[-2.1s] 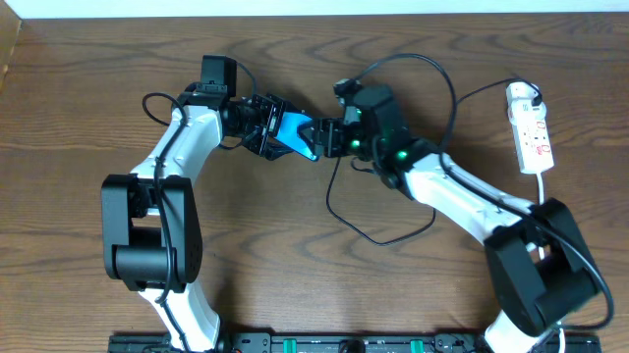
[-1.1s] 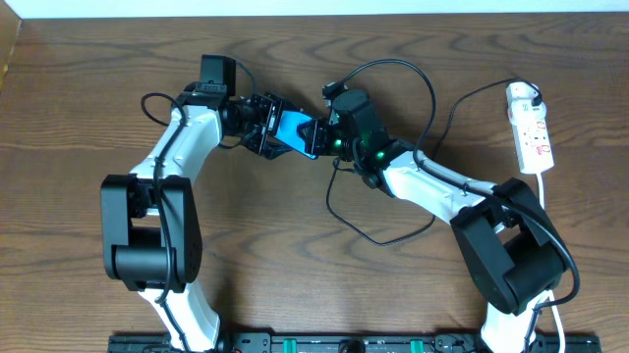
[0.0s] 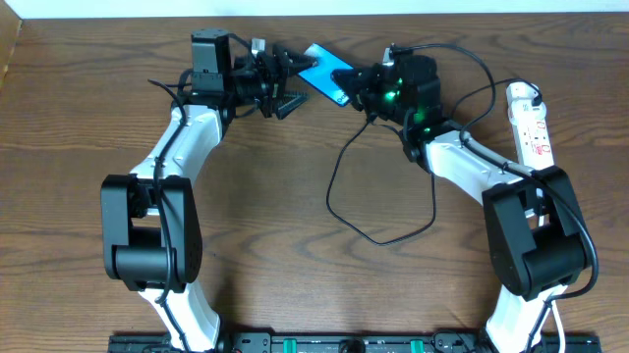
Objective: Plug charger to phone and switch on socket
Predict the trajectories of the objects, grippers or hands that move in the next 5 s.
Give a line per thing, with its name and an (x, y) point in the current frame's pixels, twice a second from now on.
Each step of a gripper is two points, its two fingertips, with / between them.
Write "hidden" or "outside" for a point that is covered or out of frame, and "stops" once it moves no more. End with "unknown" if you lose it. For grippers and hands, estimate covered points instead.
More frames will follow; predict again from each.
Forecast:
blue-screen smartphone: (328, 76) (315, 74) (310, 71) (305, 68) (303, 65) (301, 62) (298, 62) (297, 85) (305, 107) (326, 115) (323, 113)
robot's left gripper: (308, 91)/(316, 61) (308, 71)/(313, 47) (303, 63)/(306, 46) (301, 61)/(303, 46) (302, 61)/(304, 46) (303, 56)/(303, 54) (300, 56)/(300, 55) (289, 75)/(289, 74) (307, 103)/(308, 102) (326, 108)/(326, 107) (325, 107)/(325, 106)
robot's right gripper: (333, 75)/(333, 75) (319, 71)/(319, 71) (314, 71)/(314, 71) (312, 71)/(312, 71) (310, 69)/(310, 69) (309, 65)/(309, 65) (300, 64)/(305, 83) (343, 91)/(353, 101) (356, 89)/(365, 88) (350, 101)/(350, 101) (338, 100)/(338, 100)

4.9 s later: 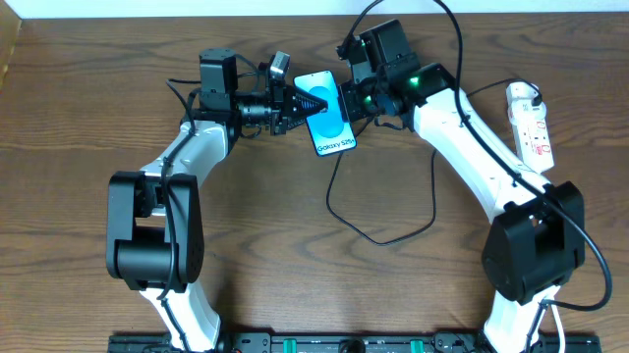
blue-screen smartphone: (324, 114) (320, 112) (312, 112) (295, 113) (274, 105) (252, 97) (253, 100) (253, 100) (253, 100) (250, 88) (248, 77)
robot's left gripper: (325, 107)/(326, 106) (321, 105)/(321, 104) (318, 104)/(319, 102) (316, 101)/(316, 100) (292, 89)/(293, 88) (257, 82)/(257, 80) (258, 85)/(258, 84) (258, 85)/(258, 84) (258, 85)/(258, 84) (261, 78)/(261, 77) (260, 56)/(260, 55)
robot's right gripper: (341, 101)/(341, 101) (332, 98)/(332, 98) (323, 100)/(323, 100) (317, 106)/(317, 106) (324, 107)/(360, 104) (340, 107)/(362, 113) (354, 127)/(365, 132) (355, 125)/(362, 130) (348, 114)/(348, 114) (337, 120)/(337, 120) (318, 132)/(318, 132)

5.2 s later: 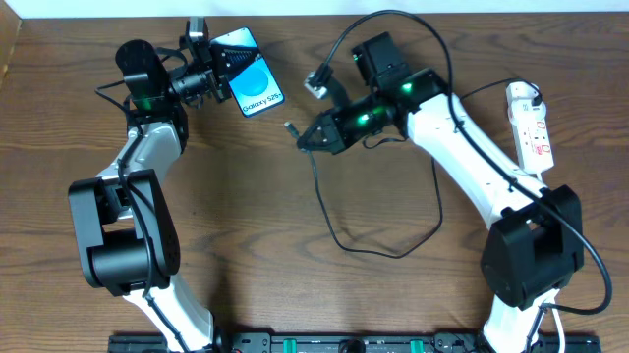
black charger cable: (435, 176) (429, 175) (423, 174) stops
robot's left gripper: (259, 54)/(259, 53) (257, 47)/(257, 46) stops
robot's right gripper: (301, 145)/(301, 145) (288, 136)/(288, 136) (279, 132)/(279, 132) (280, 128)/(280, 128) (279, 128)/(279, 128) (276, 131)/(276, 131) (277, 129)/(277, 129) stops

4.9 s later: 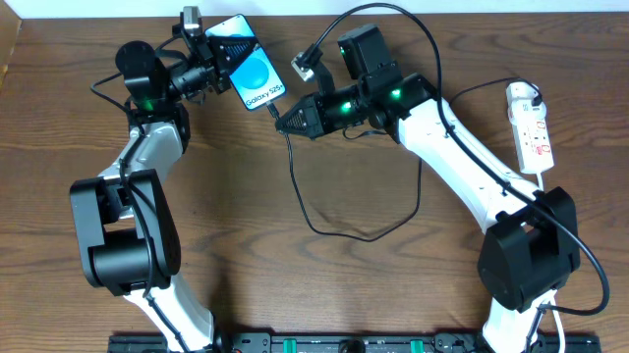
blue-screen smartphone: (246, 62) (246, 63) (246, 63) (245, 63) (245, 62) (247, 61) (247, 60) (252, 62) (263, 75) (284, 116) (309, 145)
black charger cable: (420, 173) (420, 173) (420, 173) (420, 173) (420, 173) (420, 173) (419, 172) (419, 172) (419, 177) (424, 192) (438, 200)
robot's left gripper: (256, 43)/(256, 42) (257, 43)/(257, 42) (257, 43)/(257, 42) (257, 43)/(257, 42) (256, 42)/(256, 42) (260, 42)/(260, 41) (259, 42)/(259, 41) (259, 41)/(259, 41) (275, 55)/(275, 54) (306, 116)/(307, 115) (321, 138)/(322, 138)
robot's right gripper: (280, 127)/(280, 127) (280, 128)/(280, 128) (281, 129)/(281, 129) (282, 128)/(282, 128) (281, 125)/(281, 125) (281, 125)/(281, 125) (279, 121)/(279, 121) (277, 119)/(277, 119) (301, 118)/(314, 119) (351, 109)/(368, 112) (360, 119)/(379, 121)

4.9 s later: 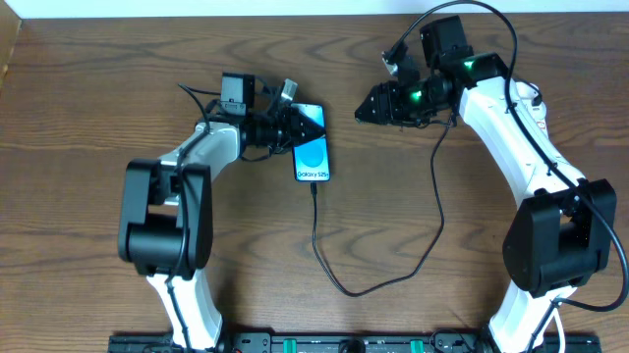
blue-screen smartphone: (310, 143) (306, 150) (307, 152) (308, 155) (308, 149) (303, 154) stops
robot's left gripper: (322, 135)/(323, 134) (316, 142)/(317, 141) (318, 148)/(321, 147) (315, 148)/(326, 143) (303, 143)/(326, 134) (286, 145)/(313, 135) (256, 142)/(286, 131) (205, 103)/(239, 89) stops
robot's right gripper: (359, 117)/(377, 119) (362, 121)/(381, 122) (360, 125)/(379, 126) (361, 128)/(380, 129) (361, 128)/(381, 129) (363, 128)/(383, 129) (366, 127)/(385, 128) (410, 104)/(431, 106) (439, 103)/(461, 108) (445, 104)/(468, 109) (472, 105)/(484, 108)

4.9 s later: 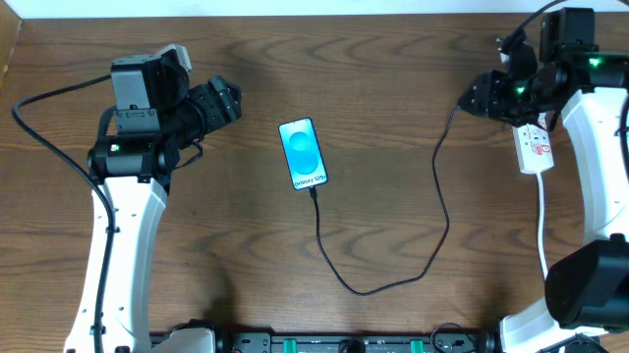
robot's right gripper: (462, 104)/(482, 109) (530, 99)/(530, 99) (555, 109)/(555, 109) (554, 114)/(554, 114) (551, 114)/(551, 114) (546, 119)/(546, 119) (543, 121)/(543, 121) (543, 122)/(543, 122) (542, 122)/(542, 122) (526, 129)/(526, 129) (510, 133)/(510, 133)

